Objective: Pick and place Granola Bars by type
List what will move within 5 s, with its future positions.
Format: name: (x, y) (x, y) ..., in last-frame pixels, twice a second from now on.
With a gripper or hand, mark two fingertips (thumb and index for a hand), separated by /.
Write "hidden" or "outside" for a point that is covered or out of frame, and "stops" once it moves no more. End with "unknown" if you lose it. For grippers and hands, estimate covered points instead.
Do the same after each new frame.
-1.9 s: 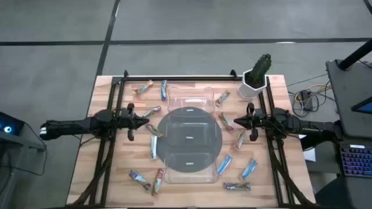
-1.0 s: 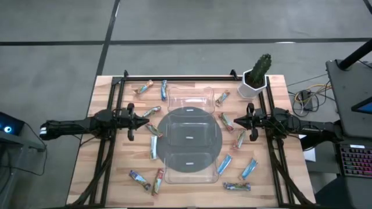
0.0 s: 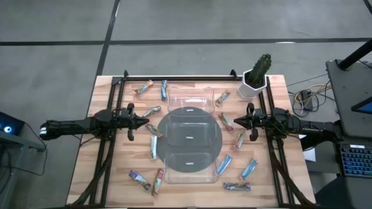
robot's left gripper: (150, 122)/(150, 122) (150, 122)/(150, 122) (150, 122)/(150, 122) (150, 122)/(150, 122) (150, 121)/(150, 121) (150, 118)/(150, 118) (150, 114)/(150, 114) (134, 99)/(134, 99) (133, 88)/(133, 88) (125, 73)/(125, 73) (135, 77)/(135, 77)
robot's right gripper: (234, 121)/(234, 120) (234, 120)/(234, 120) (234, 120)/(234, 120) (234, 120)/(234, 120) (234, 120)/(234, 120) (234, 119)/(234, 119) (237, 114)/(237, 114) (260, 102)/(260, 102) (278, 85)/(278, 85) (284, 67)/(284, 67) (269, 67)/(269, 67)

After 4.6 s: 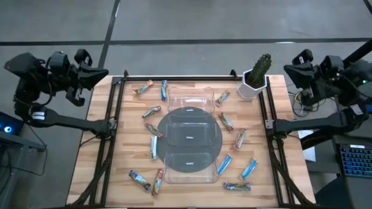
robot's left gripper: (126, 73)/(126, 73) (136, 78)/(136, 78) (137, 78)/(137, 78) (136, 74)/(136, 74) (138, 77)/(138, 77) (144, 83)/(144, 84) (144, 89)/(147, 97) (152, 95)/(155, 103) (147, 107)/(150, 114) stops
robot's right gripper: (280, 67)/(280, 67) (268, 66)/(268, 66) (261, 74)/(261, 74) (259, 76)/(259, 76) (259, 76)/(259, 76) (259, 76)/(259, 76) (259, 76)/(259, 76) (259, 76)/(259, 76) (258, 76)/(258, 76) (254, 77)/(254, 77) (252, 78)/(252, 78)

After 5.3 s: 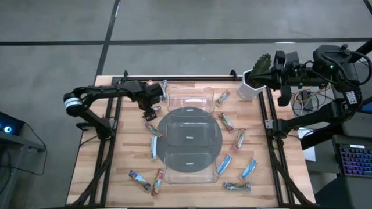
green and red granola bar: (152, 111) (152, 111) (152, 111) (151, 111) (150, 111) (155, 98) (178, 84) (183, 106) (184, 115) stops
robot's left gripper: (147, 106)/(150, 112) (150, 107)/(153, 113) (151, 108)/(153, 114) (151, 111)/(152, 115) (149, 111)/(149, 113) (154, 96)/(155, 98) (178, 85)/(179, 87) (179, 95)/(180, 100) (177, 97)/(178, 101) (161, 108)/(161, 109) (152, 117)/(152, 118)

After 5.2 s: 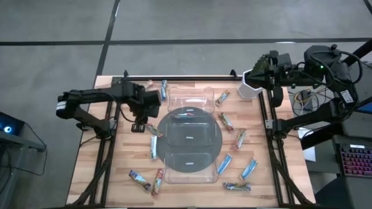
green and red granola bar: (154, 130) (154, 130) (154, 130) (154, 130) (154, 130) (154, 130) (154, 130) (153, 128) (153, 125) (153, 120) (164, 104)
human hand: outside outside outside outside outside outside outside (26, 110)/(33, 110) (59, 73)/(59, 79) (55, 71)/(51, 76) (125, 28)/(122, 34)
robot's left gripper: (146, 119)/(146, 122) (147, 118)/(145, 125) (151, 116)/(148, 124) (151, 115)/(148, 123) (153, 121)/(149, 128) (153, 123)/(149, 129) (152, 124)/(148, 130) (150, 125)/(147, 129) (151, 123)/(150, 126) (148, 117)/(146, 119) (155, 99)/(154, 102)

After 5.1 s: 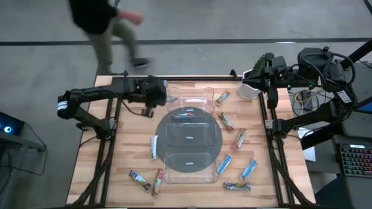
green and red granola bar: (167, 100) (184, 93) (187, 100) (186, 105) stops
human hand: (142, 17)/(140, 23) (207, 16)/(203, 21) outside outside outside outside outside outside outside outside outside
robot's left gripper: (159, 95)/(159, 98) (178, 92)/(178, 95) (186, 88)/(186, 94) (175, 89)/(175, 95) (156, 105)/(156, 112) (150, 135)/(151, 141) (148, 150)/(150, 156) (152, 161)/(155, 167) (152, 180)/(152, 188) (155, 177)/(149, 181) (162, 184)/(155, 186)

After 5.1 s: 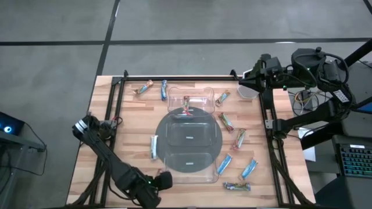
green and red granola bar: (158, 182) (158, 182) (158, 182) (158, 182) (158, 182) (158, 182) (156, 183) (139, 176) (156, 134) (173, 92) (176, 82)
robot's left gripper: (163, 187)/(157, 189) (162, 188)/(156, 188) (164, 198)/(158, 196) (159, 189)/(154, 187) (160, 189)/(154, 187) (160, 188)/(158, 188) (158, 193)/(157, 193) (142, 180)/(141, 181) (165, 121)/(165, 123) (176, 88)/(177, 90) (180, 78)/(180, 79)

